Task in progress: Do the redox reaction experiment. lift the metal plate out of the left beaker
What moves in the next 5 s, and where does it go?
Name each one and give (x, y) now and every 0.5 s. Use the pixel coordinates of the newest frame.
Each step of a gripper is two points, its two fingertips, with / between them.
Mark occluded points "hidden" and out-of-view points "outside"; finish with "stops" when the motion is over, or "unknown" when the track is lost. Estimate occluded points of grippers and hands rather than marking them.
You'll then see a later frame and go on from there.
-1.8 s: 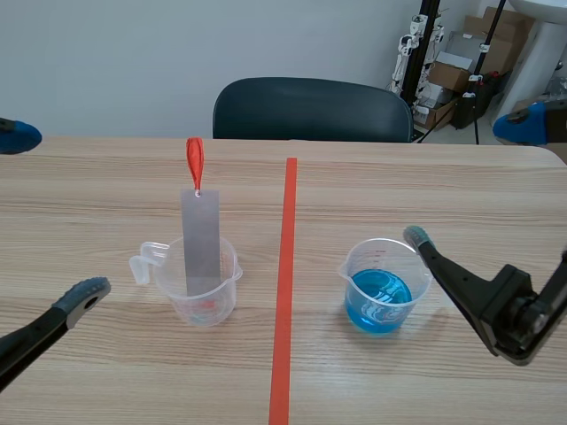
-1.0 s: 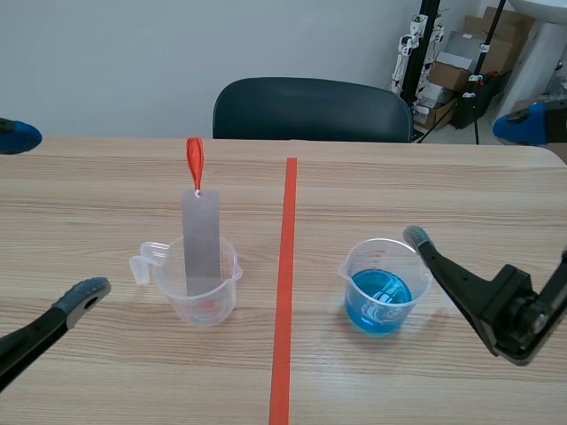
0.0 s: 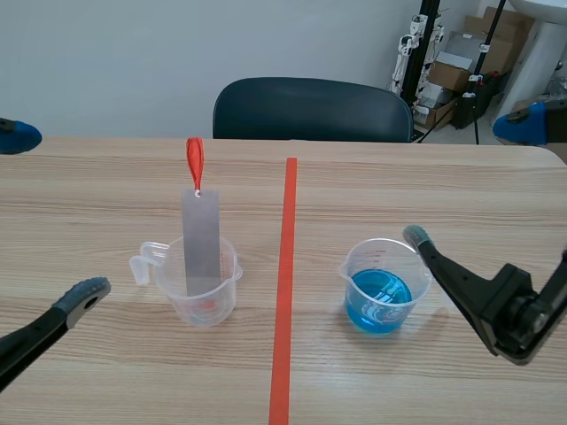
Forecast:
robot's left gripper: (29, 147)/(93, 275) (29, 147)/(93, 275) (4, 210)/(67, 313) outside/(44, 365) outside/(20, 423) outside (9, 400)/outside (11, 353)/(96, 398) (19, 355)/(101, 403) stops
robot's right gripper: (424, 228)/(512, 131) (427, 192)/(505, 114) (440, 153)/(504, 106) (387, 188)/(439, 142) (368, 199)/(403, 154) (329, 195)/(363, 153) (268, 210)/(301, 162) (242, 223)/(281, 187) (207, 207)/(249, 173) (177, 208)/(223, 174) (163, 225)/(210, 191)

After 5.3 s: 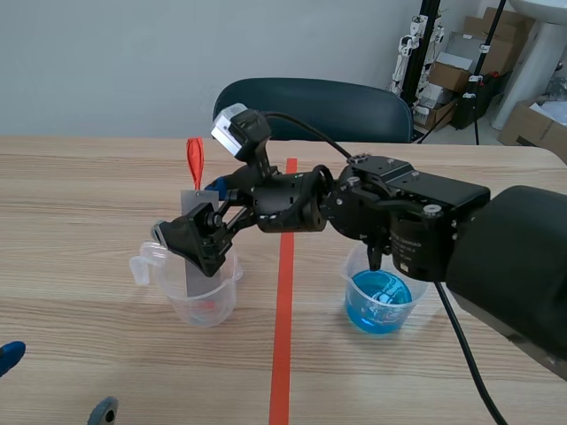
metal plate with red ribbon: (201, 243) (200, 243) (198, 245) (198, 245) (197, 243) (197, 239) (176, 219) (171, 180) (175, 143) (172, 116) (172, 121)
robot's right gripper: (163, 227)/(210, 193) (181, 213)/(196, 203) (188, 208)/(189, 208) (188, 208)/(189, 208) (189, 209)/(189, 209) (184, 199)/(184, 199) (161, 174)/(162, 173) (151, 129)/(152, 128) (173, 85)/(174, 84) (165, 50)/(166, 50) (166, 52)/(166, 52)

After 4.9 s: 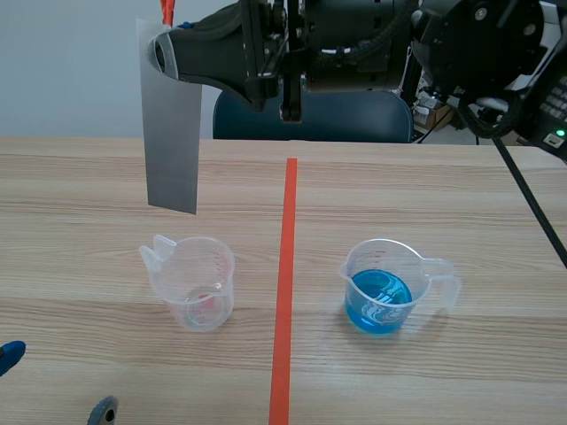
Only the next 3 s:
metal plate with red ribbon: (170, 119) (177, 128) (177, 128) (176, 130) stops
robot's right gripper: (165, 51)/(166, 50) (169, 63)/(170, 62) (169, 62)/(169, 62) (168, 64)/(168, 64) stops

